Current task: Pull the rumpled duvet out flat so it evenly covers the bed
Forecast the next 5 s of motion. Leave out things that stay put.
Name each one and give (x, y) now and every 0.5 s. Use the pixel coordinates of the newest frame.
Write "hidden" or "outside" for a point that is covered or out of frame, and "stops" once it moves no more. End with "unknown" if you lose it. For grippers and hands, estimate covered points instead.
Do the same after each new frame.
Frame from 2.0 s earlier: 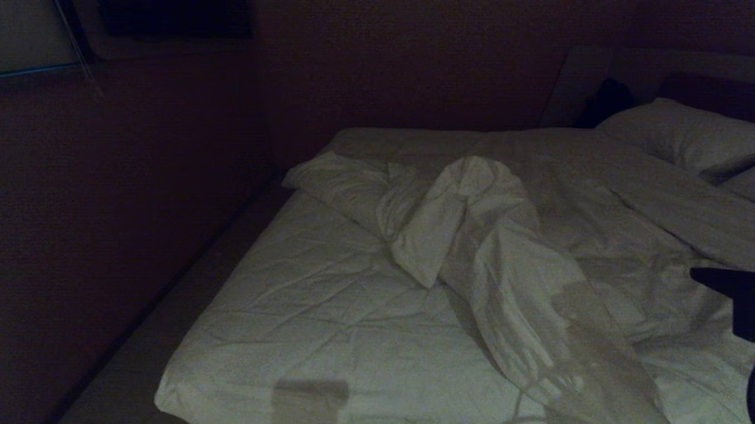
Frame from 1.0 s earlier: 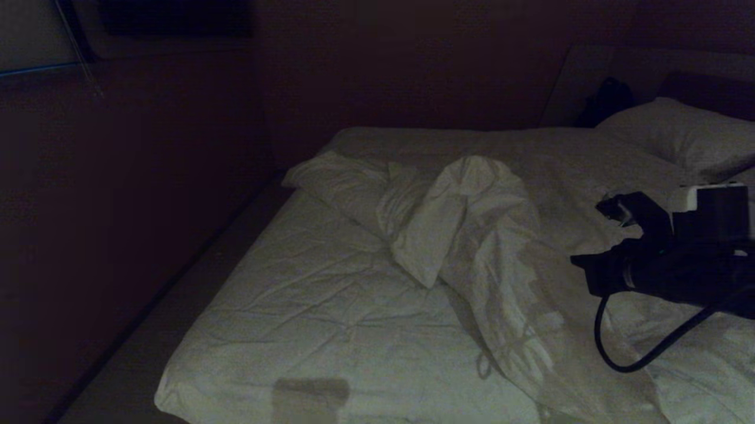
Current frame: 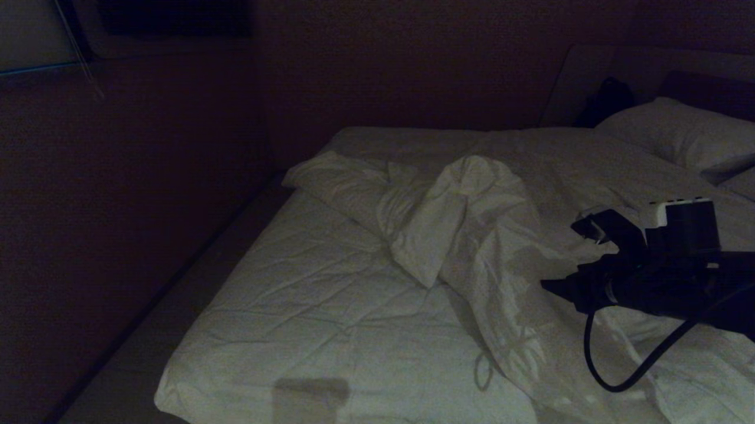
robot's right gripper: (561, 272) (578, 268) (565, 279) (547, 288) (537, 296) (535, 298) (535, 298) (535, 298) (535, 299) (531, 300) (527, 310)

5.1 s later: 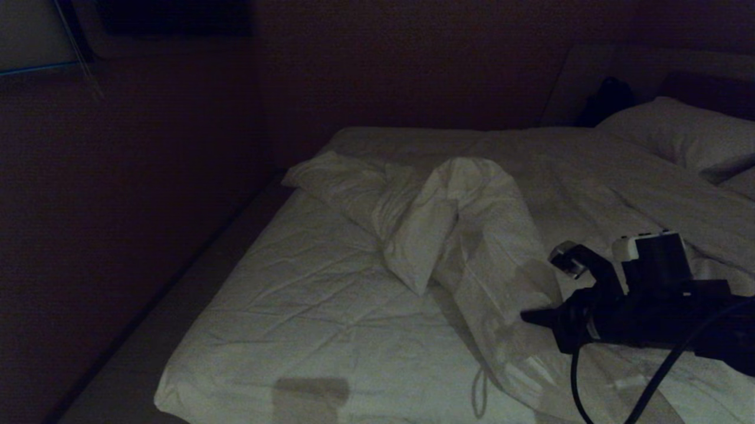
robot's right gripper: (526, 312) (520, 331) (516, 351) (513, 373) (514, 392) (512, 406) (508, 394) (526, 331) (533, 289) (528, 264) (523, 224)

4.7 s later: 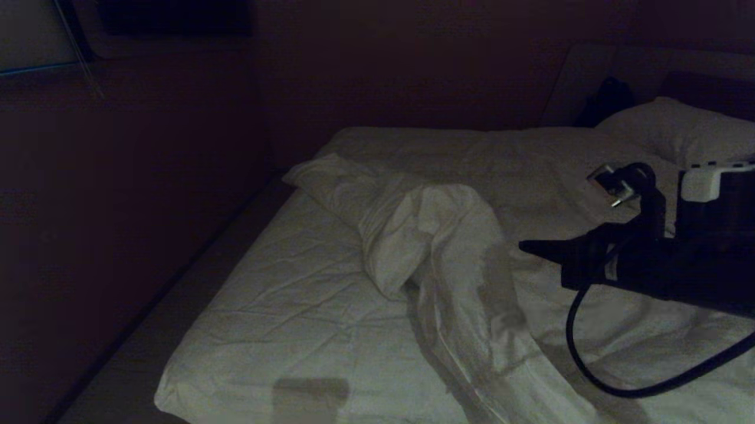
robot's right gripper: (528, 244) (512, 233) (499, 241) (498, 247) (501, 246) (499, 254) (494, 264) (492, 269) stops

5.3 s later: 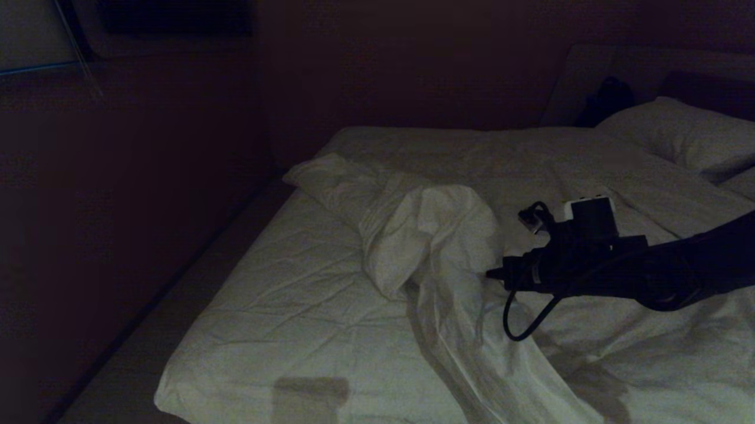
robot's right gripper: (491, 271) (492, 266) (486, 261) (486, 259) (489, 261) (490, 264) (488, 270) (483, 279) (479, 288) stops

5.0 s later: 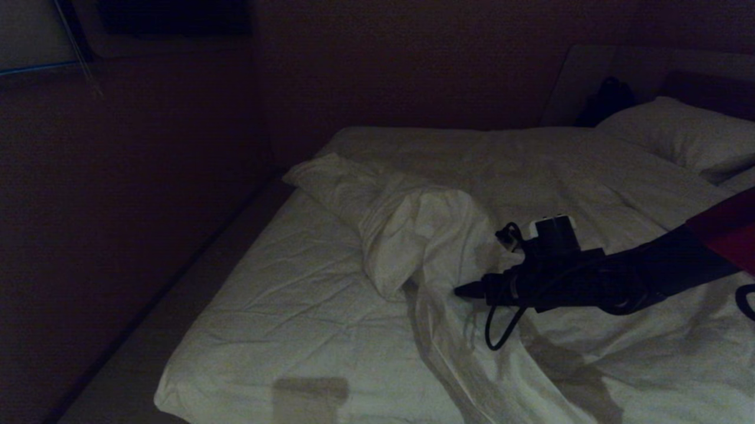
robot's right gripper: (478, 289) (479, 288) (479, 286) (477, 283) (476, 281) (470, 282) (464, 285) (458, 290) (453, 295) (449, 300) (447, 302)

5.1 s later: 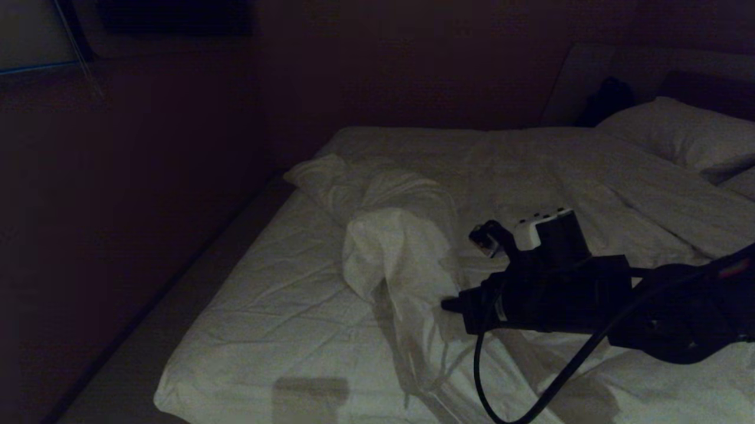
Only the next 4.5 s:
robot's right gripper: (447, 303) (443, 307) (438, 313) (433, 320) (428, 329) (423, 342) (423, 351) (425, 357) (425, 359) (427, 351)

